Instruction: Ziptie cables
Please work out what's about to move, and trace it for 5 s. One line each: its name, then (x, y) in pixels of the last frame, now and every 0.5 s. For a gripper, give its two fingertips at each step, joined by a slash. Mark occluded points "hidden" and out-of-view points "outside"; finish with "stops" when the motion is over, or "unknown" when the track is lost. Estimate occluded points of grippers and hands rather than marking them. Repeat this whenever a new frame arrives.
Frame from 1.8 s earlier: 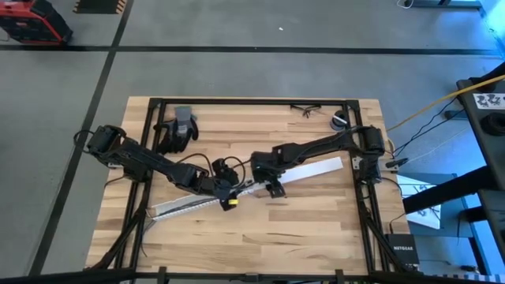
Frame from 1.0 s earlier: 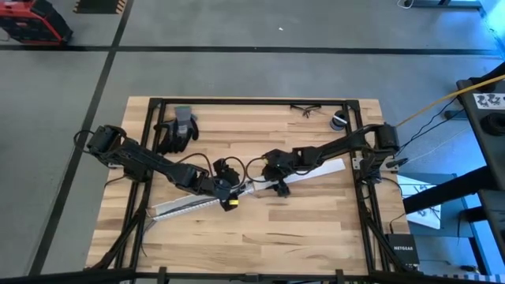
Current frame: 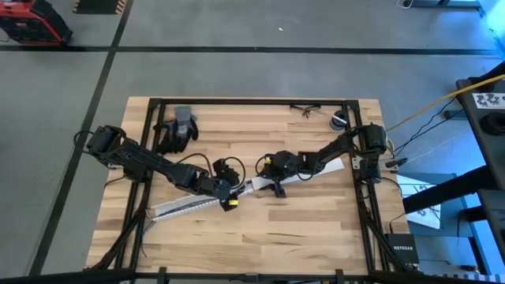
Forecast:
white duct cover strip: (297, 174) (301, 173) (308, 169) (306, 169) (300, 172) (295, 173) (292, 173) (288, 174) (283, 174) (279, 174) (278, 175)
robot's left gripper: (239, 175)/(244, 190) (239, 175)/(244, 191) (237, 179)/(242, 194) (236, 179)/(240, 194) (241, 178)/(245, 194) (243, 180)/(246, 192) (243, 181)/(245, 192) (243, 181)/(245, 192) (243, 181)/(245, 192) (241, 179)/(244, 193) (224, 185)/(228, 200)
robot's right gripper: (262, 190)/(260, 180) (265, 185)/(263, 175) (267, 181)/(265, 171) (267, 181)/(265, 171) (264, 183)/(262, 172) (256, 188)/(253, 177) (255, 186)/(252, 175) (252, 187)/(249, 177) (245, 191)/(242, 181) stops

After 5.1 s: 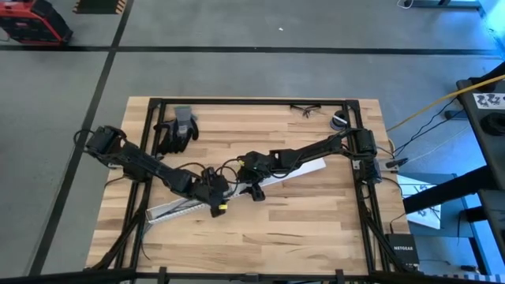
white duct cover strip: (278, 175) (278, 175) (275, 178) (272, 179) (271, 179) (271, 180) (267, 181) (266, 181) stops
robot's left gripper: (224, 185)/(228, 200) (228, 186)/(231, 197) (230, 187)/(233, 198) (226, 183)/(230, 198) (215, 189)/(220, 203) (218, 190)/(221, 200) (222, 191)/(225, 202) (216, 188)/(220, 203) (205, 188)/(210, 203) (213, 192)/(215, 201) (218, 192)/(220, 202)
robot's right gripper: (241, 193)/(239, 183) (240, 193)/(238, 183) (234, 198)/(231, 188) (232, 196)/(230, 185) (233, 196)/(230, 186) (230, 197)/(228, 186) (225, 202)/(223, 192) (225, 198)/(223, 188) (225, 198)/(223, 188) (224, 199)/(222, 189) (221, 200)/(218, 190)

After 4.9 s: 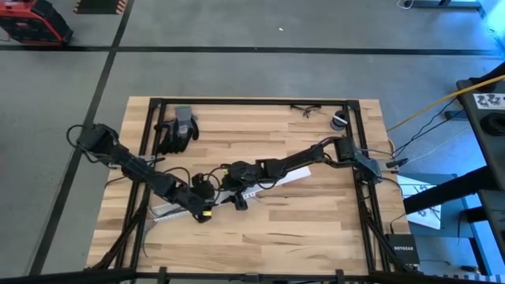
white duct cover strip: (263, 183) (261, 183) (261, 183) (261, 183) (261, 183) (258, 183) (255, 184) stops
robot's left gripper: (218, 192)/(220, 202) (217, 188)/(221, 202) (204, 189)/(208, 204) (200, 188)/(205, 203) (209, 191)/(212, 203) (213, 192)/(215, 202) (214, 189)/(217, 201) (198, 190)/(201, 205) (197, 187)/(201, 201) (195, 186)/(198, 199) (199, 184)/(201, 197)

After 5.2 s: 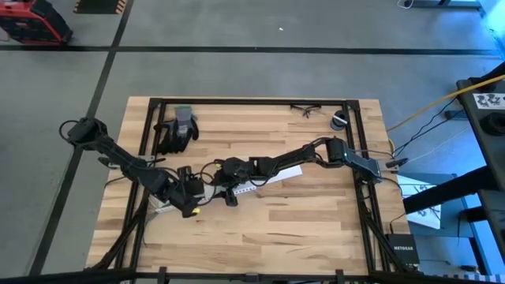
robot's left gripper: (200, 184)/(202, 197) (193, 191)/(196, 203) (195, 197)/(198, 208) (199, 195)/(201, 206) (205, 193)/(207, 205) (207, 193)/(211, 206) (202, 198)/(204, 209) (213, 195)/(215, 205) (219, 189)/(222, 202) (208, 185)/(211, 199) (200, 187)/(203, 202)

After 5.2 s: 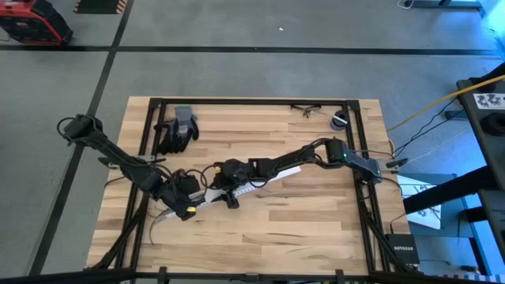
white slotted cable duct: (212, 196) (212, 196) (219, 200) (221, 197) (221, 196) (221, 195) (225, 196) (226, 196) (226, 194) stops
bundle of thin cables: (204, 200) (204, 200) (210, 203) (212, 200) (212, 199) (212, 198) (216, 199) (217, 199) (217, 197) stops
robot's left gripper: (196, 188)/(200, 203) (201, 194)/(204, 207) (209, 196)/(211, 206) (214, 192)/(215, 204) (201, 189)/(204, 203) (197, 190)/(200, 204) (205, 193)/(207, 202) (209, 192)/(211, 201) (200, 190)/(202, 203) (190, 191)/(193, 204) (200, 195)/(201, 202)

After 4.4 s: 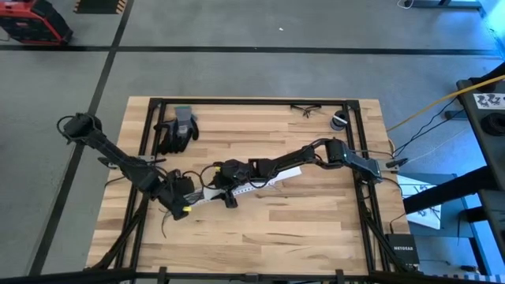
white slotted cable duct: (226, 193) (228, 193) (230, 192) (232, 192) (232, 191) (232, 190) (232, 190) (235, 190) stops
bundle of thin cables: (217, 196) (219, 196) (221, 195) (223, 195) (223, 194) (223, 193) (223, 193) (226, 193) stops
robot's left gripper: (189, 190)/(192, 203) (197, 194)/(199, 203) (208, 195)/(209, 201) (200, 193)/(202, 205) (187, 189)/(190, 202) (190, 189)/(193, 202) (193, 189)/(195, 202) (198, 192)/(200, 201) (209, 192)/(210, 200) (203, 190)/(204, 202) (192, 186)/(194, 199)

